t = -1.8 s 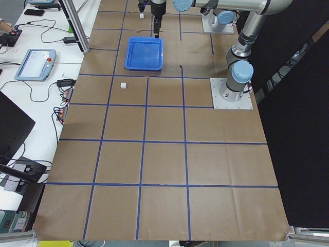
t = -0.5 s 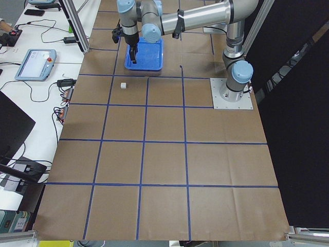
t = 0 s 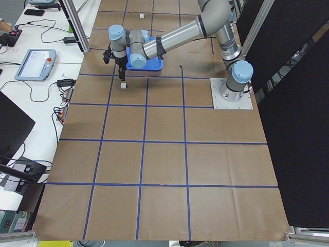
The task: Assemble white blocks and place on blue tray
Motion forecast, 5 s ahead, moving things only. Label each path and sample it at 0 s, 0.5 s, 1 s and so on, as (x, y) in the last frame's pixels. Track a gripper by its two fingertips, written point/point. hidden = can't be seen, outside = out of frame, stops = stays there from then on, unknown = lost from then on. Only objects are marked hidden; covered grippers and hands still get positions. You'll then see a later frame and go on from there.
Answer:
white block: (123, 85) (123, 85) (124, 83) (129, 73) (133, 63) (141, 58) (146, 55) stops
right gripper: (123, 82)/(123, 75) (123, 85)/(123, 80) (124, 85)/(125, 81) (127, 74)/(129, 71) (131, 64)/(135, 62) (139, 58)/(143, 57) (143, 54)/(149, 54) (141, 56)/(151, 56) (141, 54)/(154, 54) (145, 45)/(159, 44) (149, 35)/(164, 34)
left gripper: outside outside outside outside (134, 9)/(145, 9) (136, 13)/(145, 13) (138, 15)/(145, 15) (138, 13)/(144, 13) (138, 12)/(143, 12) (139, 16)/(144, 16) (139, 20)/(144, 20)

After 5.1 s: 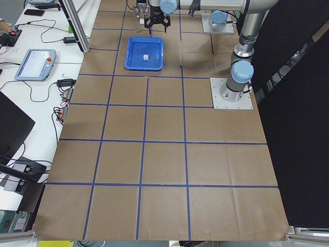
white block: (142, 21) (141, 34) (141, 44) (143, 48) (145, 51) (147, 54) stops
right gripper: (150, 33)/(166, 32) (152, 35)/(165, 31) (153, 36)/(164, 29) (155, 36)/(162, 29) (156, 36)/(160, 29) stops
left gripper: (139, 21)/(144, 21) (138, 33)/(144, 33) (138, 44)/(143, 44) (140, 47)/(145, 47) (142, 50)/(147, 50) (144, 53)/(149, 53) stops

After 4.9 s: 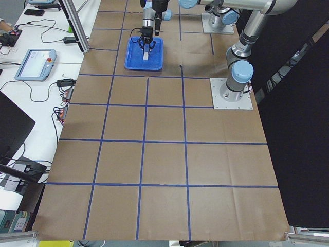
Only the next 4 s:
left gripper: (144, 54)/(149, 54) (144, 54)/(149, 54) (142, 52)/(149, 53) (139, 51)/(150, 53) (137, 42)/(149, 44) (139, 24)/(149, 27) (142, 5)/(150, 9) outside outside

